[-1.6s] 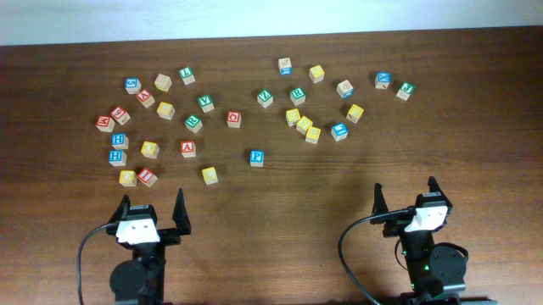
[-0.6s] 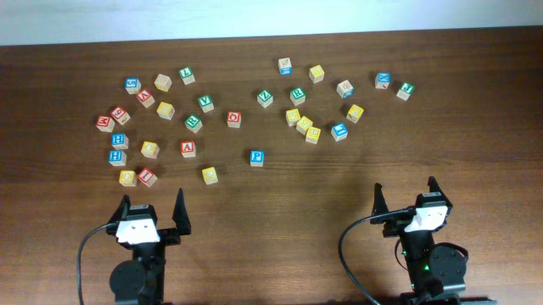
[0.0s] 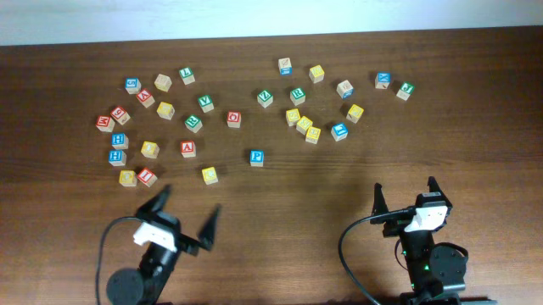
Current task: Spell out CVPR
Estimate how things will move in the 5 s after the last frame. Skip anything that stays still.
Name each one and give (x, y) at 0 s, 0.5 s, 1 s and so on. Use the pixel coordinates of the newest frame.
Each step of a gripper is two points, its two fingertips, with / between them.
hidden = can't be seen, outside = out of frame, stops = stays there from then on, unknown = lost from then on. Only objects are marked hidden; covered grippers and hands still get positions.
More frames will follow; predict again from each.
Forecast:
yellow C block: (210, 175) (210, 175) (210, 175) (210, 175) hidden (212, 175) (235, 191) (257, 206) hidden hidden hidden
robot's left gripper: (171, 186)/(214, 203) (177, 209)/(229, 260) (203, 124)/(230, 152) (172, 178)/(212, 167) (194, 185)/(223, 176) (204, 177)/(216, 174) (214, 180)/(221, 179) (253, 205)/(260, 206) (236, 205)/(244, 205) (227, 199)/(235, 198) (228, 199)/(239, 199)

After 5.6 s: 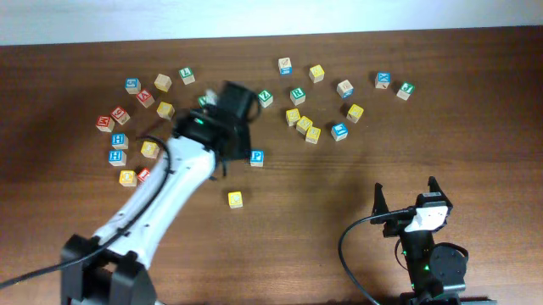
green V block: (206, 103) (206, 103) hidden hidden hidden hidden hidden hidden (260, 197) (253, 198) (254, 198)
robot's left gripper: (212, 143)/(238, 140) (153, 114)/(192, 98) (169, 87)/(209, 82) (188, 92)/(218, 79) (197, 106)/(214, 99) (201, 104)/(209, 100) (202, 103)/(208, 101) (232, 132)/(239, 130) (255, 193)/(262, 193) (247, 196)/(254, 195) (246, 190)/(261, 189)

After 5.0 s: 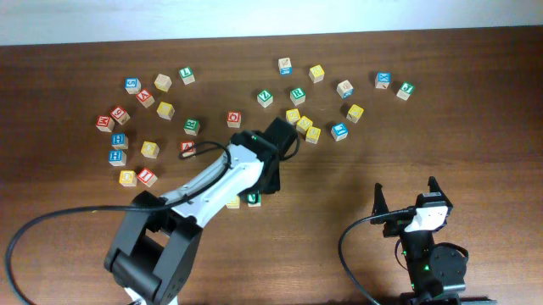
robot's left gripper: (246, 188)/(261, 188) (219, 196)/(238, 196) (220, 200)/(238, 199) (224, 202)/(239, 201) (229, 199)/(238, 198) (230, 196)/(239, 196) (227, 198)/(241, 198) (190, 134)/(219, 128) (153, 131)/(194, 117) (144, 111)/(185, 97) (157, 120)/(196, 107)

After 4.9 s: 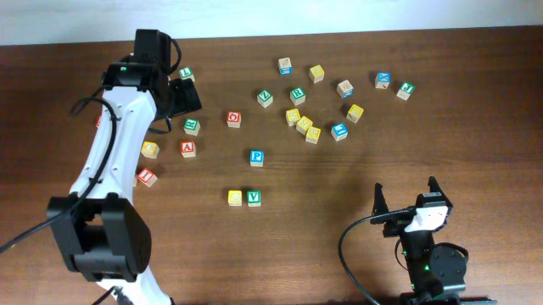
blue P block: (256, 158) (256, 158) (256, 158) (256, 158) (256, 158) (256, 158) (256, 158) (257, 158) (264, 158) (268, 172) (271, 187)
robot's left gripper: (150, 117)/(190, 103) (226, 138)/(264, 140) (245, 154)/(271, 157) (249, 157)/(268, 160) (249, 157)/(265, 159) (249, 155)/(267, 158) (250, 157)/(265, 159) (252, 157)/(263, 159) (259, 157)/(267, 158) (278, 187)/(288, 187) (267, 189)/(277, 190)

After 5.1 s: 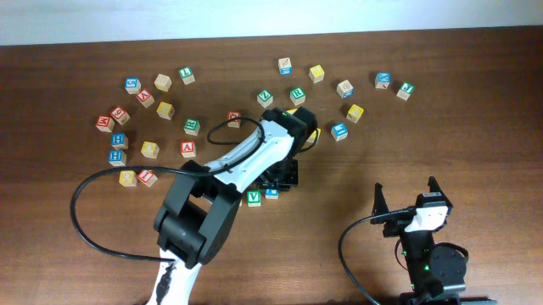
robot's left gripper: (266, 191)/(276, 191) (269, 195)/(279, 196) (269, 196)/(279, 196) (268, 196)/(278, 197) (265, 196)/(279, 197) (243, 141)/(263, 139) (161, 120)/(198, 104) (141, 121)/(178, 104) (138, 126)/(175, 109) stops

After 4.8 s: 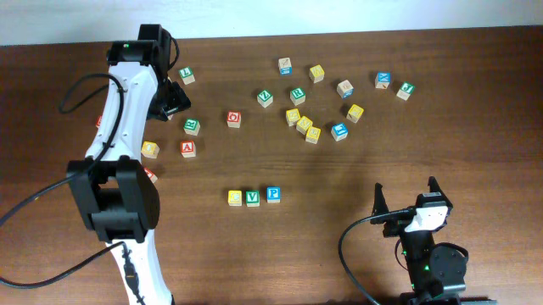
robot's left gripper: (138, 128)/(175, 112) (138, 129)/(175, 113) (138, 128)/(175, 111) (138, 126)/(175, 109) (111, 144)/(145, 120) (103, 150)/(136, 125) stops
robot's right gripper: (379, 185)/(423, 180) (379, 185)/(423, 180) (379, 185)/(423, 180) (379, 185)/(423, 180) (379, 185)/(423, 180) (352, 226)/(385, 184) (344, 137)/(369, 76) (217, 88)/(242, 61) (278, 63)/(314, 49) (288, 77)/(315, 70) (286, 100)/(303, 95)

